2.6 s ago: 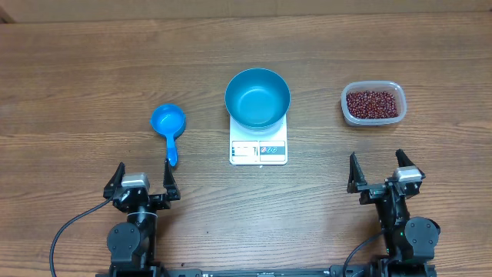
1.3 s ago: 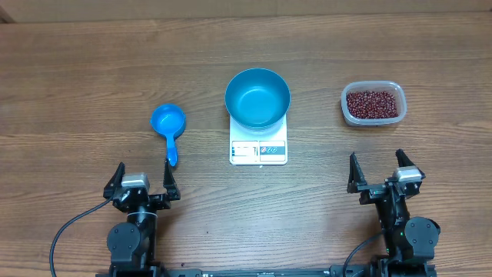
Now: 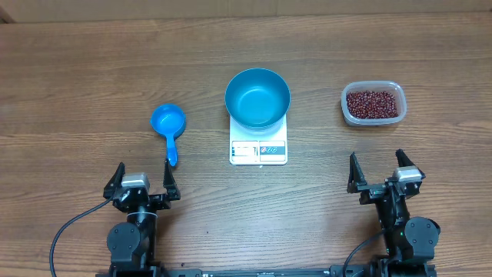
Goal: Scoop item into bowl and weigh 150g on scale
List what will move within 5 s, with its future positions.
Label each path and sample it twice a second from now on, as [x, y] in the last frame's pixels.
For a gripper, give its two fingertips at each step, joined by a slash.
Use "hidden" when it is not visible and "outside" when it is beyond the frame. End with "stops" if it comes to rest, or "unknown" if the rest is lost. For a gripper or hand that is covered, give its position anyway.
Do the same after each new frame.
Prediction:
robot's left gripper: [125, 164]/[167, 160] [125, 164]/[167, 160] [125, 164]/[167, 160] [116, 161]/[161, 159] [112, 138]/[158, 137] [102, 122]/[144, 118] [121, 127]/[157, 126] [137, 129]/[171, 132] [137, 128]/[171, 131] stops

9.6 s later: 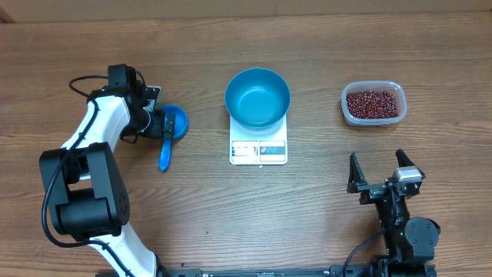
blue measuring scoop: [170, 132] [170, 130] [171, 129] [170, 128] [169, 128] [168, 129] [165, 122] [161, 104] [163, 96] [165, 94] [166, 93]
robot's left gripper: [141, 130]/[174, 131] [141, 124]/[173, 126] [140, 116]/[172, 118] [150, 118]/[163, 119] [156, 119]/[157, 119] [156, 119]/[156, 119] [155, 116]/[155, 116] [146, 91]/[146, 91] [149, 97]/[149, 97] stops

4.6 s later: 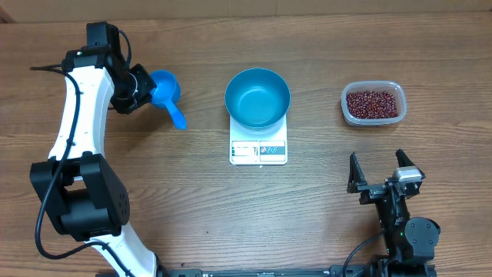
blue measuring scoop: [165, 94] [166, 92] [166, 92] [166, 92] [166, 92] [170, 93] [173, 93] [173, 91] [173, 91] [176, 90] [178, 87]
robot's left gripper: [150, 98]/[150, 98] [150, 100]/[151, 100] [151, 101]/[151, 100] [151, 101]/[151, 100] [151, 101]/[151, 101] [152, 103]/[152, 103] [158, 103]/[158, 103] [158, 104]/[158, 104] [158, 104]/[158, 104] [163, 104]/[163, 104] [164, 104]/[164, 104]

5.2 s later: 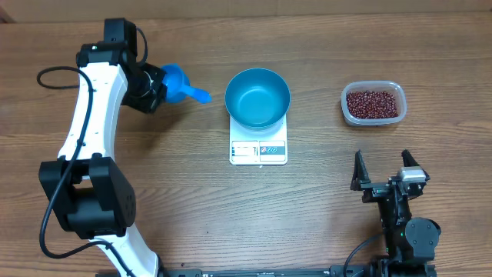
blue measuring scoop: [178, 85] [203, 58] [220, 53] [224, 54] [254, 62] [270, 69] [276, 70] stops
robot's left gripper: [165, 98]/[165, 98] [185, 70]/[185, 70] [202, 69]/[202, 69] [209, 71]/[209, 71] [236, 79]/[236, 79] [254, 87]/[254, 86] [257, 87]/[258, 87] [258, 87]/[258, 86] [250, 104]/[266, 68] [234, 90]/[252, 51] [172, 61]/[208, 37]
robot's right gripper: [360, 154]/[403, 152] [368, 147]/[404, 151] [342, 96]/[370, 94] [307, 77]/[313, 83] [288, 68]/[297, 79] [290, 70]/[298, 80] [292, 74]/[296, 78] [294, 76]/[294, 77] stops

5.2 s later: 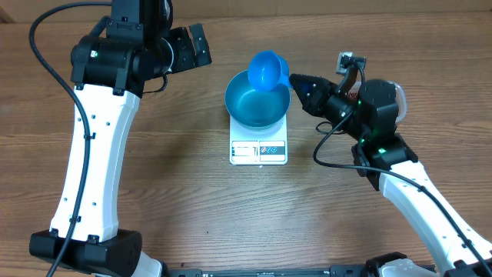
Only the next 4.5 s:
blue measuring scoop: [278, 73] [308, 70] [367, 83] hidden hidden hidden [401, 106] stops
robot's left gripper: [165, 59]/[207, 47] [161, 59]/[204, 50] [177, 61]/[197, 61] [227, 78]/[228, 78] [276, 115]/[276, 115] [277, 143]/[277, 143] [282, 136]/[282, 137] [291, 136]/[291, 136] [290, 144]/[290, 145] [291, 146]/[291, 146]
robot's right gripper: [294, 77]/[294, 77] [321, 66]/[321, 66] [381, 89]/[381, 89] [414, 94]/[414, 94] [410, 94]/[410, 94] [411, 98]/[411, 98] [409, 99]/[409, 99] stops

